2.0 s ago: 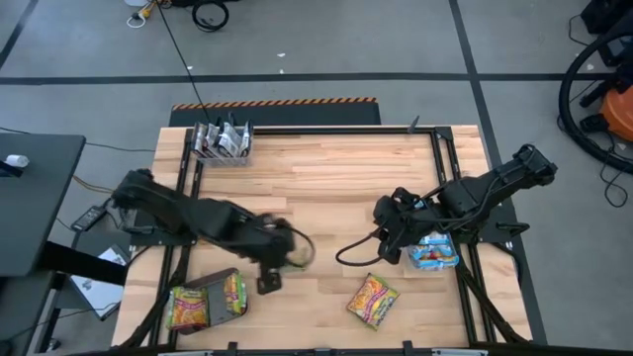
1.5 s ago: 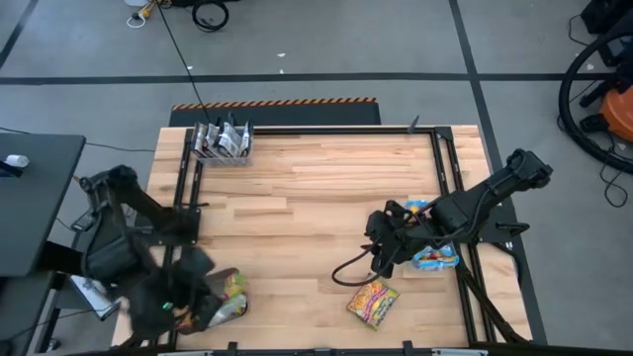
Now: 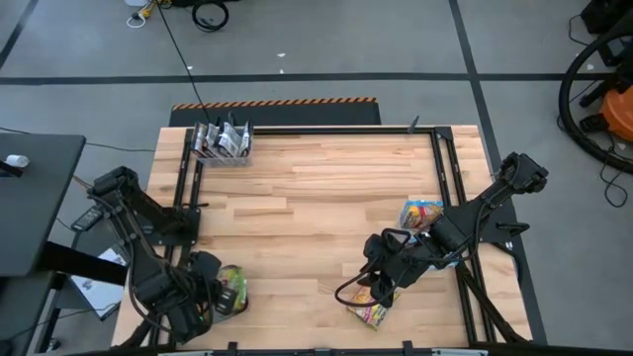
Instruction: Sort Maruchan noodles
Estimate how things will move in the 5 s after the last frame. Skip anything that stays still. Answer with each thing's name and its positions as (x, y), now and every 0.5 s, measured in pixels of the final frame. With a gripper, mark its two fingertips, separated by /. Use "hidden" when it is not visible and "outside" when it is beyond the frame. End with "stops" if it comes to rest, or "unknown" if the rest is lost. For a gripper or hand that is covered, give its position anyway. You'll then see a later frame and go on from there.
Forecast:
green and pink Maruchan noodle packet: (373, 301) (373, 301) (373, 301) (373, 301) (368, 300) (359, 299) (351, 299) (334, 288) (319, 279) stops
green and pink Maruchan noodle packet: (231, 290) (232, 292) (225, 297) (211, 301) (205, 301) stops
robot's left gripper: (222, 289)/(223, 289) (218, 289)/(222, 295) (259, 277)/(259, 286) (219, 293)/(218, 301) (199, 297)/(198, 305) (205, 301)/(204, 309) (264, 294)/(263, 303) (289, 283)/(289, 291) (309, 295)/(307, 302) (316, 291)/(312, 304) (317, 288)/(315, 294)
robot's right gripper: (359, 284)/(362, 273) (353, 278)/(356, 266) (347, 268)/(350, 257) (350, 299)/(352, 287) (354, 300)/(355, 288) (390, 317)/(388, 304) (373, 309)/(370, 297) (333, 271)/(334, 260) (362, 242)/(367, 231) (368, 249)/(372, 238) (365, 259)/(368, 248)

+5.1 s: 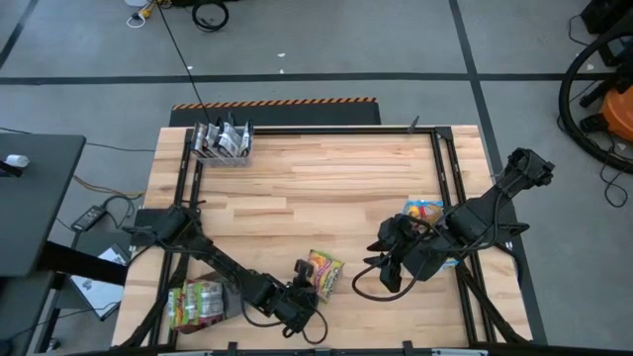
green and pink Maruchan noodle packet: (319, 276) (298, 272) (267, 280) (240, 297) (225, 303) (221, 293) (216, 294) (217, 299) (219, 299) stops
robot's left gripper: (317, 287)/(316, 290) (313, 280)/(313, 281) (274, 275)/(275, 275) (245, 302)/(245, 303) (224, 310)/(224, 311) (218, 292)/(219, 293) (213, 281)/(213, 282) (195, 291)/(200, 294) (246, 243)/(252, 248) (303, 181)/(304, 181) (313, 170)/(314, 171)
robot's right gripper: (364, 260)/(368, 249) (363, 262)/(366, 250) (357, 250)/(358, 238) (353, 244)/(354, 232) (343, 243)/(346, 233) (344, 252)/(347, 243) (344, 250)/(347, 241) (345, 256)/(348, 246) (335, 240)/(335, 229) (337, 195)/(337, 194) (364, 176)/(364, 175)

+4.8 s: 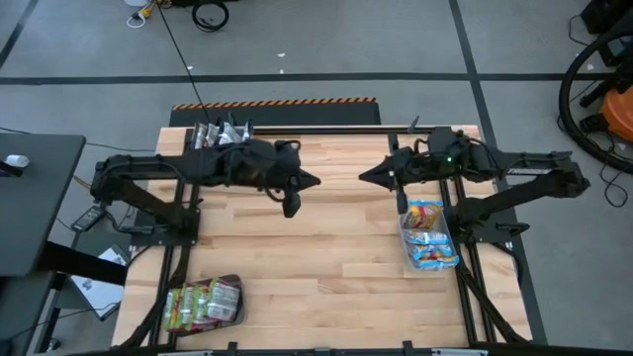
robot's left gripper: (319, 179)/(319, 180) (295, 155)/(296, 155) (284, 164)/(284, 165) (245, 191)/(244, 191) (234, 206)/(234, 207) (246, 197)/(246, 198) stops
robot's right gripper: (357, 178)/(357, 177) (366, 187)/(366, 186) (390, 196)/(390, 195) (403, 205)/(403, 204) (398, 212)/(398, 211) stops

